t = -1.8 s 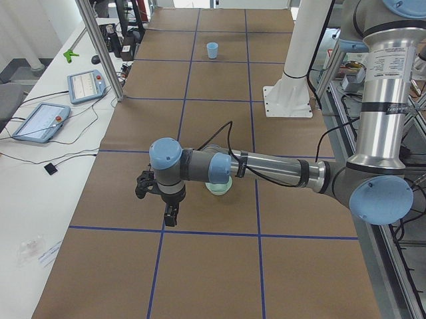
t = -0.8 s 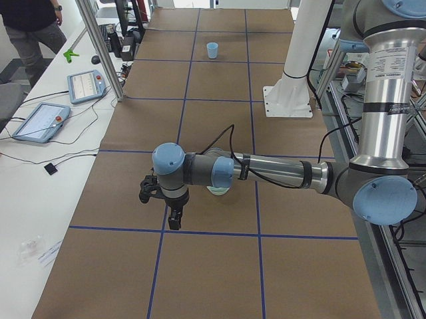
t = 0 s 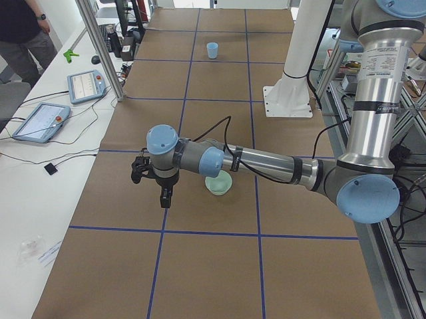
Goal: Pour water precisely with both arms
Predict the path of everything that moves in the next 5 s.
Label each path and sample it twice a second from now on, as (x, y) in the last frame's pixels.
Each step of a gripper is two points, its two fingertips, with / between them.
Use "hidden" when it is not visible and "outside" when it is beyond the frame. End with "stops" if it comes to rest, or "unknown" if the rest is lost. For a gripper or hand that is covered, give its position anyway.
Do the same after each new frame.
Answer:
pale green bowl: (218, 183) (218, 183) (218, 183) (218, 183) (218, 183) (218, 179) (211, 148) (205, 117) (201, 97) stops
robot's left gripper: (169, 203)/(172, 182) (190, 200)/(189, 180) (206, 200)/(205, 181) (215, 200)/(215, 182) (219, 198)/(219, 189) (220, 191)/(220, 190) (220, 167)/(220, 167) (205, 120)/(205, 119) (208, 99)/(208, 99) stops

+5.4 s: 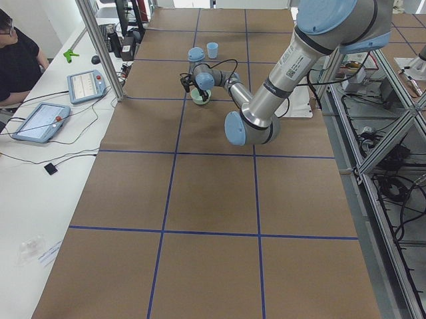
robot's left gripper: (204, 100)/(201, 94) (199, 88)/(192, 76) (198, 94)/(191, 82) (199, 98)/(191, 85) (200, 101)/(193, 89) (201, 105)/(194, 93) stops
robot's right gripper: (215, 5)/outside (210, 2)/outside (216, 8)/(218, 2) (221, 26)/(223, 19) (227, 41)/(229, 33) (226, 48)/(228, 40) (222, 52)/(225, 43) (220, 54)/(222, 45) (219, 57)/(222, 48) (217, 56)/(220, 47) (215, 54)/(218, 45)

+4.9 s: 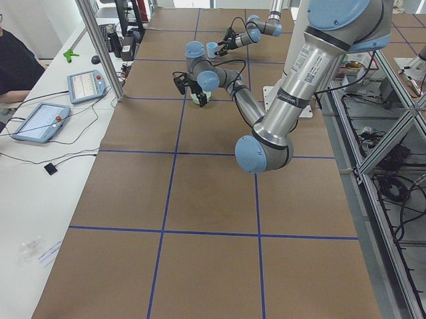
light blue cup: (212, 50) (211, 49) (211, 49) (211, 48) (211, 48) (208, 47) (202, 44) (197, 41) (195, 42) (198, 51) (200, 59)
robot's left gripper: (202, 107)/(194, 95) (202, 107)/(194, 95) (202, 107)/(194, 95) (202, 107)/(194, 95) (202, 107)/(194, 95) (202, 106)/(195, 94) (202, 106)/(195, 94) (199, 107)/(195, 93) (189, 118)/(187, 104) (181, 132)/(183, 118) (175, 146)/(180, 131)
robot's right gripper: (216, 54)/(219, 45) (214, 54)/(217, 45) (213, 54)/(216, 46) (211, 54)/(215, 45) (209, 56)/(212, 47) (206, 55)/(208, 48) (202, 51)/(204, 45) (196, 46)/(197, 40) (194, 52)/(191, 45) (202, 62)/(195, 57) (204, 73)/(197, 68)

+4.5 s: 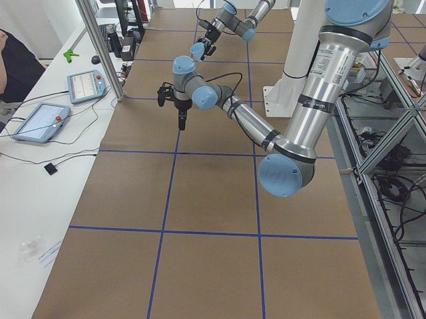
light blue cup: (198, 51) (200, 59) (203, 66) (206, 74) (207, 76) (208, 78) (209, 80) (210, 82) (209, 82) (207, 80) (202, 73)
robot's left gripper: (181, 132)/(183, 117) (175, 145)/(180, 130) (173, 151)/(178, 136) (172, 154)/(177, 139) (172, 157)/(177, 141) stops
robot's right gripper: (202, 62)/(195, 57) (204, 72)/(197, 68) (208, 80)/(201, 75) (213, 83)/(205, 78) (215, 83)/(208, 79) stops

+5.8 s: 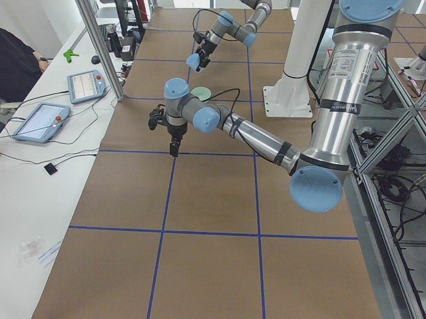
light blue cup: (194, 62) (201, 50) (209, 37) (215, 30) (219, 35) (223, 39) (224, 41) stops
robot's right gripper: (197, 72)/(194, 66) (201, 53)/(200, 47) (208, 36)/(208, 29) (213, 37)/(213, 32) (219, 43)/(218, 37) (222, 46)/(221, 40) (223, 47)/(222, 41) (224, 47)/(223, 41) (225, 48)/(223, 40) (226, 46)/(224, 39) (227, 45)/(225, 38)

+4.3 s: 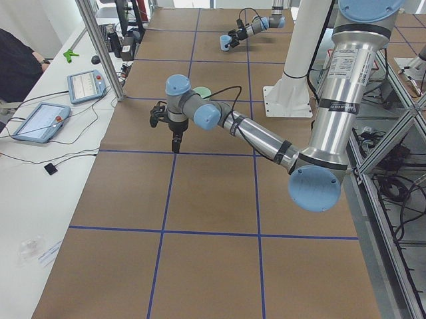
robot's left gripper: (177, 152)/(180, 136) (177, 152)/(180, 136) (177, 153)/(181, 137) (177, 152)/(181, 136) (177, 152)/(180, 136) (180, 135)/(181, 120) (191, 119)/(191, 104) (193, 117)/(192, 103) (194, 107)/(193, 93) (198, 96)/(196, 83) (198, 101)/(197, 89)
robot's right gripper: (225, 47)/(224, 40) (227, 45)/(225, 38) (228, 45)/(226, 38) (228, 42)/(226, 35) (229, 38)/(226, 31) (229, 34)/(226, 28) (223, 27)/(221, 21) (214, 15)/(214, 8) (204, 8)/outside (198, 4)/outside (202, 7)/outside

